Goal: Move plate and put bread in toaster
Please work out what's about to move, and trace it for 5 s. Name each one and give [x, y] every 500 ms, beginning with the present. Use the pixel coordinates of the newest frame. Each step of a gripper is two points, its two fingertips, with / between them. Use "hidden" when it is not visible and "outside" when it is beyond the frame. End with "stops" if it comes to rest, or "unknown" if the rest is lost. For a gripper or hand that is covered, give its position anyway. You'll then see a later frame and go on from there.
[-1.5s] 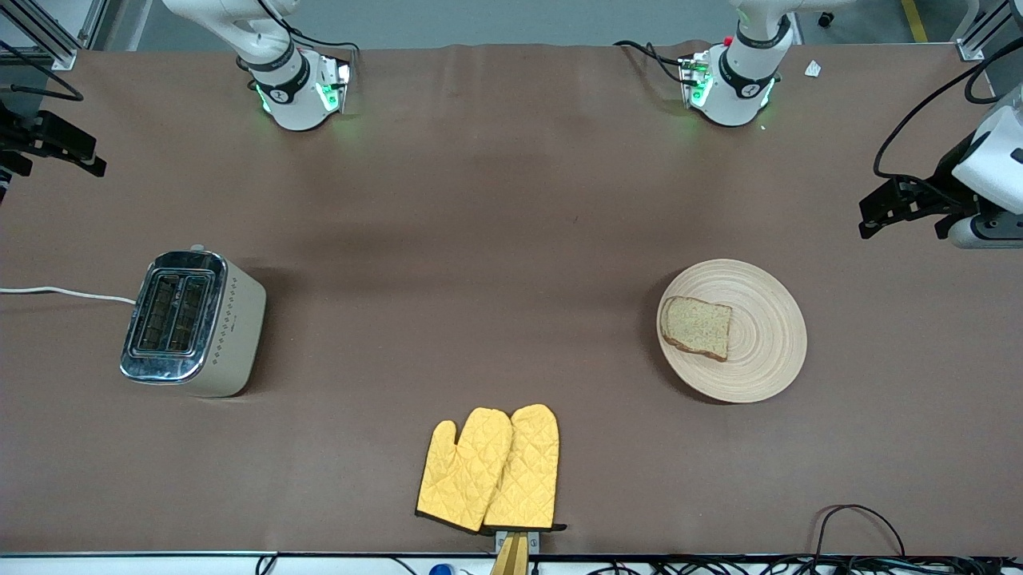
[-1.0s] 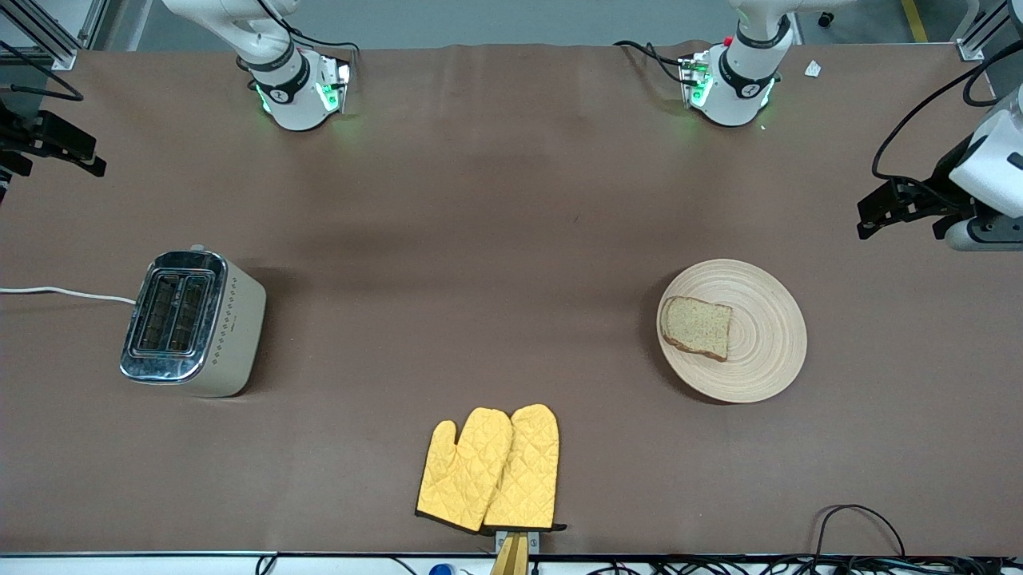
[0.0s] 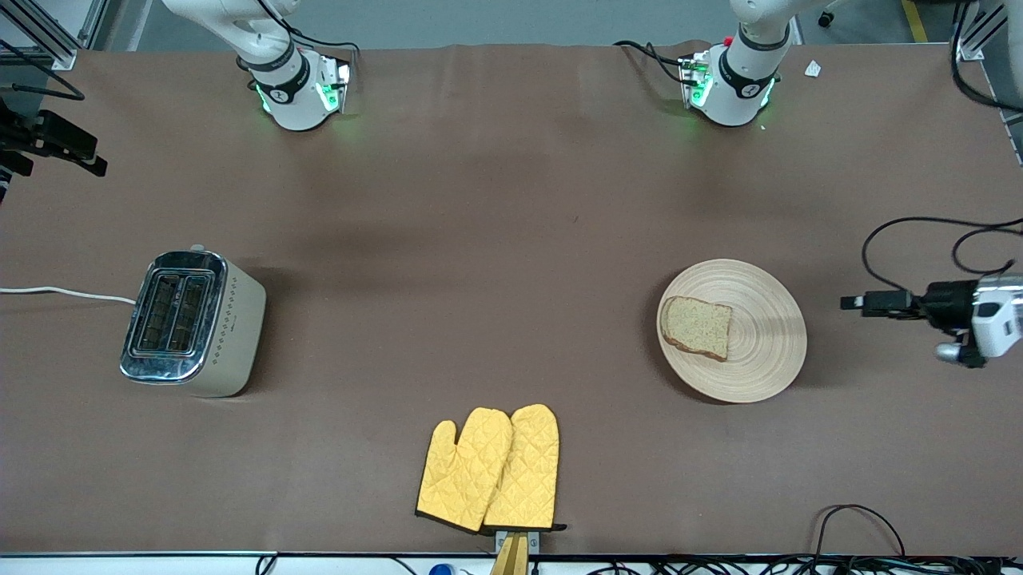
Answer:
round wooden plate: [732, 331] [732, 331] [731, 331] [715, 332] [699, 333] [653, 337] [544, 337] [459, 326] [435, 323] stops
slice of bread: [697, 327] [697, 327] [696, 327] [679, 328] [662, 329] [616, 333] [509, 335] [427, 326] [404, 323] stops
robot's left gripper: [841, 303]/[860, 310] [795, 321]/[808, 329] [789, 323]/[799, 331] [785, 328]/[788, 330] [784, 331]/[785, 332] [723, 339]/[724, 340] [596, 342]/[598, 343] [511, 321]/[513, 322] [486, 317]/[490, 318] [489, 325]/[513, 331] [547, 342]/[576, 350]
robot's right gripper: [35, 171]/[104, 171] [42, 171]/[110, 170] [39, 171]/[108, 170] [39, 171]/[107, 170] [74, 177]/[136, 172] [191, 233]/[247, 232] [264, 285]/[314, 289] [290, 305]/[338, 311] [332, 300]/[378, 310] [342, 311]/[385, 322] [350, 316]/[390, 326]

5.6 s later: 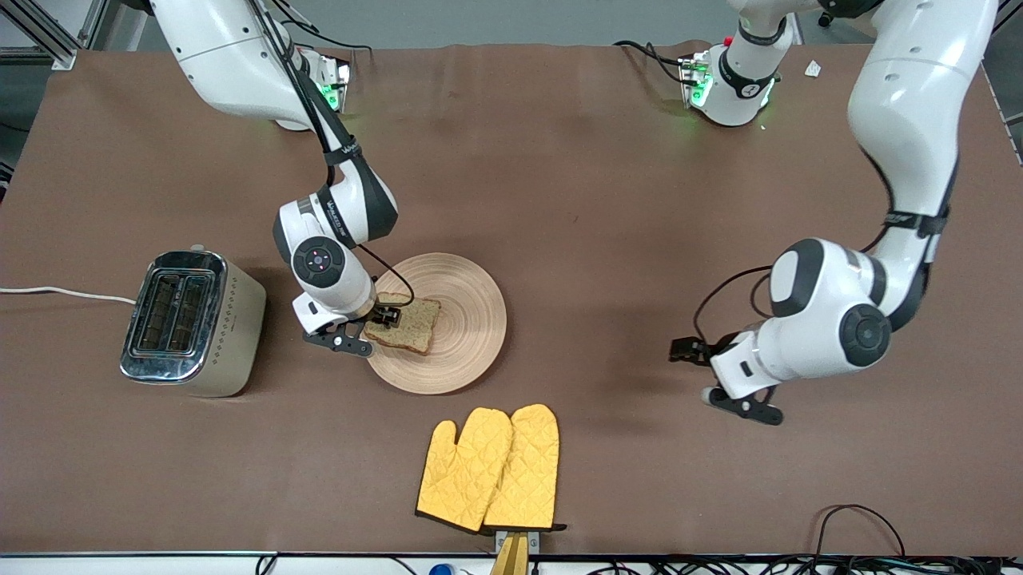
slice of bread: [403, 324] [398, 325] [395, 326] [390, 326] [350, 323] hidden [150, 289] [151, 291] [154, 294] [159, 300] [175, 313]
robot's left gripper: [671, 356]/[713, 371] [783, 337]/[839, 347] [844, 295]/[910, 302] [867, 269]/[939, 273] [881, 228]/[953, 228] [877, 218]/[948, 218] [875, 223]/[946, 222] stops
robot's right gripper: [357, 316]/[388, 324] [355, 319]/[377, 325] [359, 320]/[371, 323] [359, 316]/[361, 317] [328, 303]/[331, 304] [211, 301]/[215, 302] [150, 291]/[155, 292] [120, 292]/[124, 293] [128, 292]/[132, 293] [142, 301]/[146, 301] [164, 314]/[168, 314]

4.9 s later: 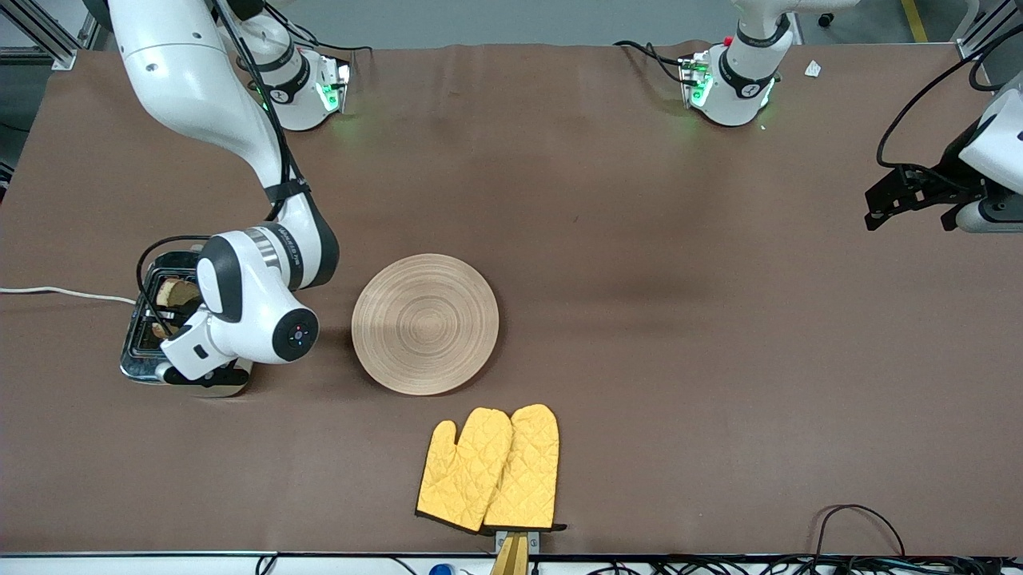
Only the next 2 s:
robot's right gripper: [160, 312]/[162, 313] [162, 315]/[194, 319] [161, 306]/[222, 318] [74, 270]/[134, 289] [29, 189]/[94, 205]

